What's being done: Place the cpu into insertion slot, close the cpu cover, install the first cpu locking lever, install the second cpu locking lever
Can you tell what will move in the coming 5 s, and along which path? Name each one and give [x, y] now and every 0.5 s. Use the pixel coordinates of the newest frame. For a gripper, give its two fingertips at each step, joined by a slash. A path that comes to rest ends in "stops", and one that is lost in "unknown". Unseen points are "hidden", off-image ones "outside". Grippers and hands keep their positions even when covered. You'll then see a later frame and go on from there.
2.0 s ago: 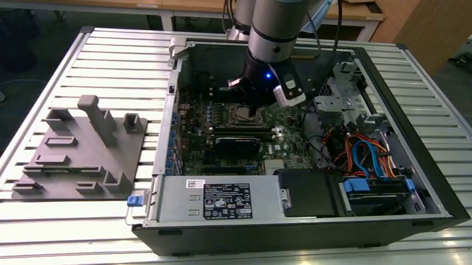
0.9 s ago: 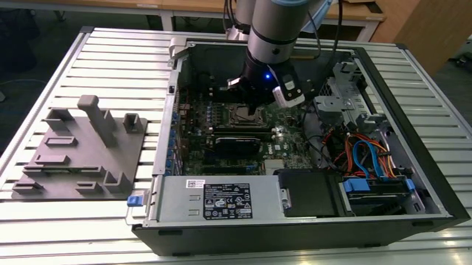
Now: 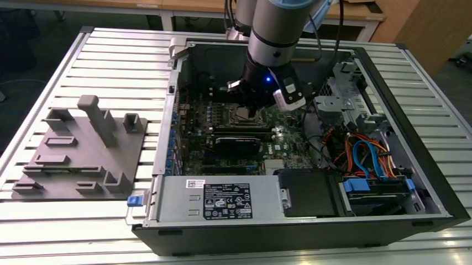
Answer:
gripper: [250, 119]/[250, 119] [250, 120]/[250, 120] [250, 120]/[250, 120] [250, 120]/[250, 120] [249, 120]/[249, 120] [249, 120]/[249, 120] [249, 121]/[248, 121] [247, 122]/[247, 122] [245, 122]/[245, 122] [243, 123]/[243, 123] [241, 123]/[241, 123]

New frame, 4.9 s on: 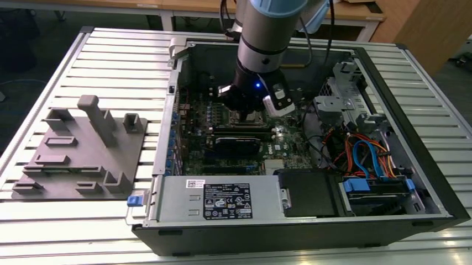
gripper: [241, 123]/[241, 123] [239, 123]/[239, 123] [238, 123]/[238, 123] [238, 124]/[237, 124] [236, 125]/[236, 125] [234, 125]/[234, 125] [232, 126]/[232, 126] stops

